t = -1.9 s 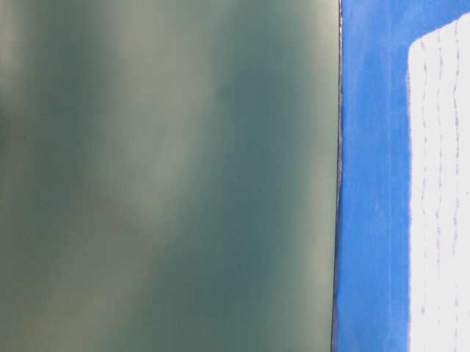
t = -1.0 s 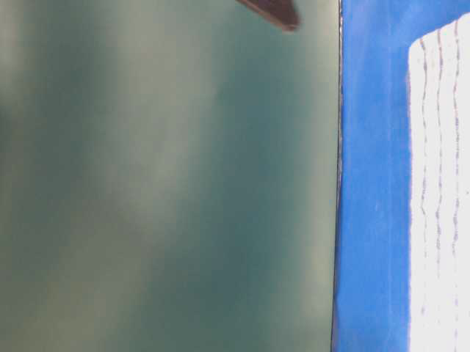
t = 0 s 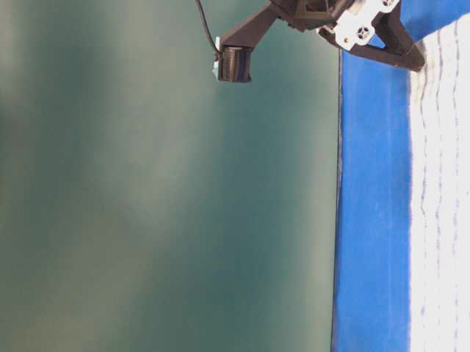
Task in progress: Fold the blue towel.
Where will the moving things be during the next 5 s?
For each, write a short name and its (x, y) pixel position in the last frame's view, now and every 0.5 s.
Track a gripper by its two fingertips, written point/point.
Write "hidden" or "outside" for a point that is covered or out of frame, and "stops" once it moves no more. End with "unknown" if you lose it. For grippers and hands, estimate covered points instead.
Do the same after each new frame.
blue-striped white towel: (441, 189) (441, 189) (436, 187) (438, 176) (447, 158) (456, 140) (466, 37) hidden hidden hidden hidden
right gripper: (424, 62)/(419, 70) (421, 65)/(417, 71) (401, 68)/(397, 73) outside outside outside outside (465, 1)/(457, 1) (439, 26)/(417, 34) (469, 21)/(465, 25) (469, 21)/(469, 24)

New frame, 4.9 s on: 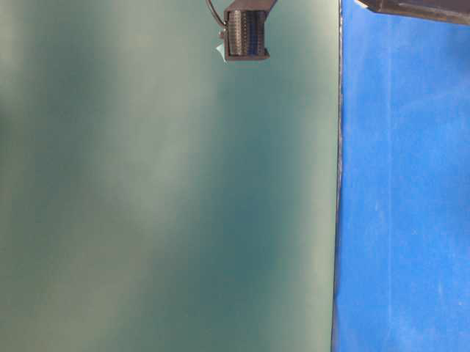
blue-striped white towel: hidden hidden (446, 92) (407, 132) (368, 172) (369, 198) (371, 219) (378, 152) (384, 121) (389, 90) (407, 143)
right gripper: (469, 22)/(469, 25) (469, 18)/(469, 21) (422, 21)/(417, 25) (342, 22)/(337, 27) (262, 23)/(257, 29) (258, 68)/(254, 73) (243, 109)/(239, 114) (231, 144)/(227, 149) (257, 129)/(253, 134) (283, 114)/(279, 120) (295, 161)/(291, 166)
left gripper: outside outside outside outside outside outside (345, 282)/(336, 274) (344, 135)/(333, 127) (406, 80)/(396, 72) (469, 26)/(460, 19) (469, 177)/(469, 170)

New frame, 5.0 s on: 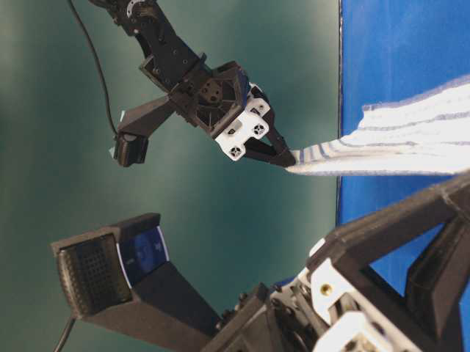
blue-striped white towel: (408, 143) (404, 152) (411, 159) (418, 166) (422, 170) (422, 170) (421, 170) (421, 170) (418, 171) (412, 172) (404, 174)
right gripper: (295, 161)/(292, 166) (297, 164)/(293, 169) (270, 119)/(264, 126) (242, 75)/(235, 82) (238, 62)/(231, 69) (292, 92)/(286, 97) (352, 110)/(347, 115) (371, 115)/(367, 121) (377, 121)/(374, 126) (365, 126)/(361, 131) (350, 124)/(345, 129)
left gripper: (469, 177)/(469, 171) (469, 183)/(469, 166) (370, 237)/(366, 224) (269, 291)/(263, 283) (223, 297)/(214, 292) (277, 236)/(269, 231) (341, 203)/(335, 198) (367, 204)/(361, 199) (378, 206)/(373, 201) (368, 210)/(363, 206) (355, 215)/(349, 211)

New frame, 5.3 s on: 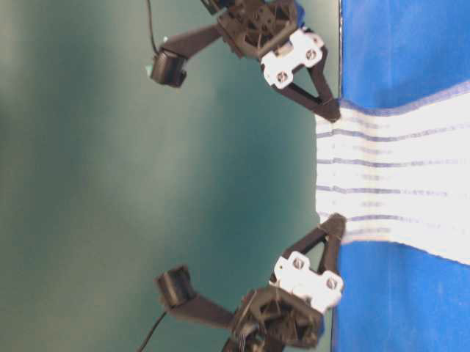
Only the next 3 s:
blue-striped white towel: (397, 175) (408, 171) (429, 166) (441, 168) (447, 171) stops
right gripper: (339, 117)/(334, 122) (390, 97)/(384, 103) (423, 87)/(416, 94) (445, 78)/(435, 88) (466, 67)/(453, 81) outside outside
left gripper: (344, 219)/(337, 214) (382, 241)/(373, 235) (440, 254)/(430, 247) (465, 263)/(458, 252) (469, 276)/(468, 260) outside outside

